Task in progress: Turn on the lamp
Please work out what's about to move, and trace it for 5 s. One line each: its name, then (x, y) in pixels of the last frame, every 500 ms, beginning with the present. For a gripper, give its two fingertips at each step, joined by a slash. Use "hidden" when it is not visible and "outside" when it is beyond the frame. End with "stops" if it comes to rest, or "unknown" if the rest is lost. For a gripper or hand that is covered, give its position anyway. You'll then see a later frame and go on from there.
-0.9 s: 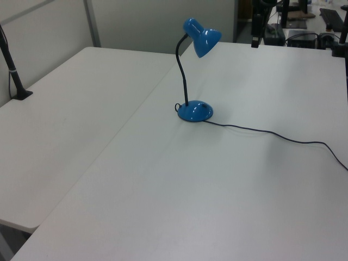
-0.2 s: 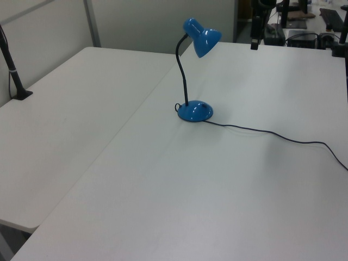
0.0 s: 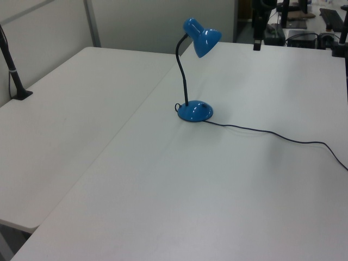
gripper: (259, 40)/(255, 49) (262, 51)/(265, 61) (243, 85)/(243, 88) (217, 99)/(217, 99) (203, 99)/(203, 99) (202, 101)/(202, 101) (203, 102)/(203, 102) (204, 103)/(204, 103) (204, 103)/(204, 103) stops

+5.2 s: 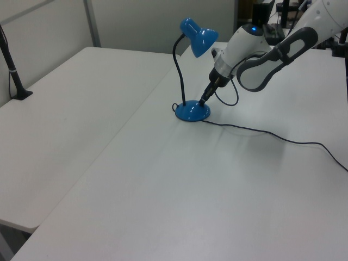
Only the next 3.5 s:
gripper: (201, 102)/(201, 103) (199, 102)/(199, 102) (199, 102)/(199, 103) (199, 103)/(199, 103) (198, 103)/(198, 103) (199, 103)/(198, 103) (222, 100)/(221, 100) (259, 71)/(255, 79)

